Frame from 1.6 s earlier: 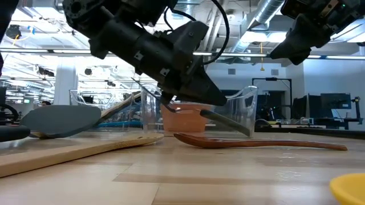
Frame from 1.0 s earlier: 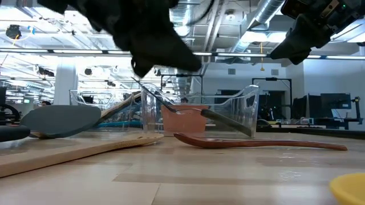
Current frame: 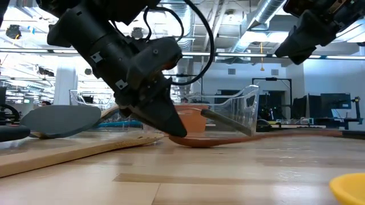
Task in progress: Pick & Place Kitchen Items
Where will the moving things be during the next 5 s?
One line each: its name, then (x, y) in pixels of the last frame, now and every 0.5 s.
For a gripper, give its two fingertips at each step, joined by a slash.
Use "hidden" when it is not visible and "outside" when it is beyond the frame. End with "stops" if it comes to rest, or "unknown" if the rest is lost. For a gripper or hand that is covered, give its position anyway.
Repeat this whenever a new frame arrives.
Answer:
dark brown wooden spoon: (252, 137) (249, 132) (245, 128) (244, 128) (244, 127) (244, 129) (244, 129) (240, 96) (240, 7) (237, 15) (227, 23)
robot's left gripper: (184, 137)/(185, 137) (180, 140)/(180, 140) (180, 140)/(180, 140) (180, 140)/(180, 140) (179, 140)/(180, 140) (180, 140)/(180, 140) (193, 65)/(193, 65) (166, 18)/(166, 18) (153, 27)/(153, 27) (145, 61)/(145, 61) (160, 38)/(160, 38)
robot's right gripper: (276, 54)/(276, 54) (281, 58)/(281, 58) (271, 75)/(262, 81) (286, 119)/(266, 121) (280, 122)/(270, 123) (281, 124)/(277, 124) (281, 124)/(278, 124) (283, 90)/(280, 91) (265, 15)/(263, 16) (263, 28)/(262, 28) (237, 32)/(237, 32)

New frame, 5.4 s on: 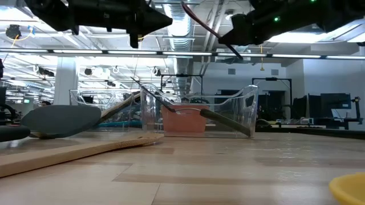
dark brown wooden spoon: (210, 30) (204, 36) (194, 40) (190, 42) (190, 42) (187, 42) (174, 36) (140, 40) (126, 64) (117, 83) (114, 97)
robot's left gripper: (172, 20)/(172, 20) (171, 20)/(172, 15) (171, 28)/(175, 15) (184, 34)/(190, 22) (186, 31)/(188, 28) (187, 30)/(187, 29) (174, 23)/(174, 22) (142, 27)/(142, 27) (125, 53)/(125, 53) (124, 82)/(124, 82) (130, 89)/(130, 89)
robot's right gripper: (219, 42)/(220, 42) (213, 48)/(214, 48) (204, 52)/(205, 52) (201, 53)/(202, 52) (201, 53)/(202, 52) (200, 53)/(205, 50) (225, 49)/(234, 41) (237, 57)/(238, 57) (236, 62)/(236, 62) stops

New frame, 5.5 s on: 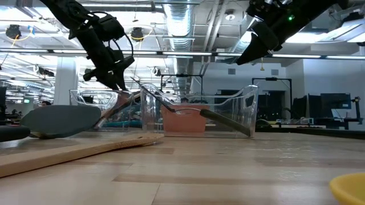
robot's left gripper: (120, 92)/(124, 90) (118, 91)/(127, 89) (130, 73)/(136, 70) (134, 43)/(137, 38) (142, 23)/(142, 16) (141, 8)/outside (142, 6)/outside outside outside outside outside

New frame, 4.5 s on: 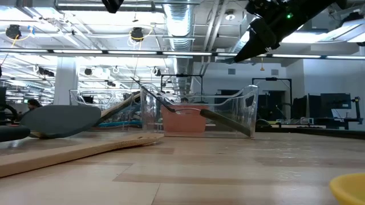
robot's left gripper: outside outside outside outside outside (62, 42)/(62, 42) (16, 83)/(16, 83) (40, 91)/(40, 91) (52, 94)/(52, 93) (53, 96)/(53, 95) (39, 115)/(44, 110)

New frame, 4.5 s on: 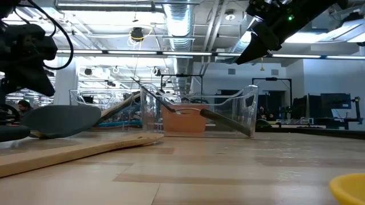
gray spatula with black handle: (41, 125) (42, 125) (42, 125) (44, 124) (47, 123) (48, 121) (55, 108) (81, 79) (107, 50) (130, 27) (153, 8)
robot's left gripper: (53, 96)/(53, 95) (39, 115)/(44, 110) (41, 117)/(48, 111) (57, 127)/(61, 117) (60, 127)/(64, 116) (63, 123)/(65, 117) (75, 99)/(75, 99) (98, 51)/(98, 51) (110, 27)/(110, 27) outside outside
robot's right gripper: (237, 63)/(237, 63) (237, 63)/(237, 63) (237, 63)/(237, 63) (237, 63)/(237, 63) (237, 63)/(237, 63) (237, 63)/(237, 63) (237, 63)/(237, 63) (237, 63)/(237, 63) (235, 60)/(235, 60) (231, 56)/(231, 56) (228, 51)/(228, 51)

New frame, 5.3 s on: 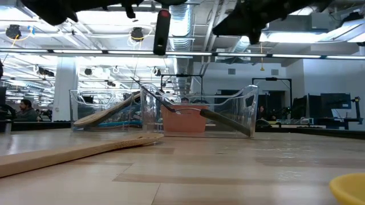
gray spatula with black handle: (165, 7) (164, 17) (164, 17) (163, 16) (159, 15) (160, 13) (159, 9) (159, 7) (160, 9) (160, 14) (171, 19)
robot's right gripper: (213, 32)/(213, 32) (186, 22)/(189, 27) (156, 22)/(167, 36) (151, 18)/(159, 31) (152, 22)/(155, 27) (148, 13)/(155, 29) (147, 3)/(152, 22) (148, 6)/(150, 16) (149, 13)/(150, 18) (150, 16)/(151, 21) (153, 27)/(155, 31)

